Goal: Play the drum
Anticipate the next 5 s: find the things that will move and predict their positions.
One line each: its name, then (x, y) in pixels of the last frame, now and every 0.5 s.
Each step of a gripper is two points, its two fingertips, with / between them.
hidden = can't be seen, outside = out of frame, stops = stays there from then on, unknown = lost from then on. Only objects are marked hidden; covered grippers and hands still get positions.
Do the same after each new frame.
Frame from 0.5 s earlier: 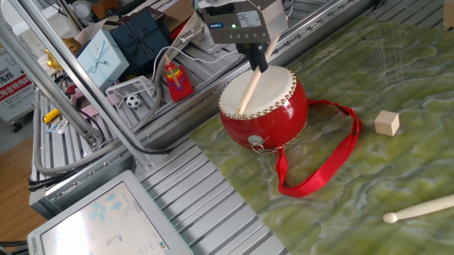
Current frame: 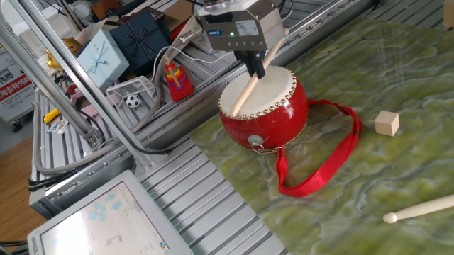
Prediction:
wooden drumstick: (260, 74) (258, 77) (256, 80) (257, 80) (260, 76) (261, 71) (261, 71) (257, 74) (251, 81) (253, 88) (253, 88)
robot gripper: (253, 76)/(261, 76) (252, 79)/(260, 79) (251, 82)/(259, 82) (252, 82)/(259, 83) (254, 79)/(262, 80) (256, 74)/(263, 75) (255, 74)/(262, 75) (251, 77)/(259, 78) (246, 82)/(255, 83) (244, 85)/(254, 86) (241, 85)/(261, 87)

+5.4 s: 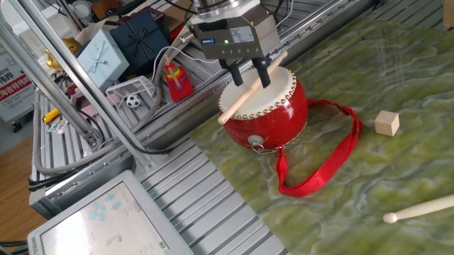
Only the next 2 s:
robot gripper: (239, 84)/(267, 86) (232, 78)/(266, 82) (235, 78)/(268, 87) (267, 85)/(291, 96) (291, 84)/(309, 95)

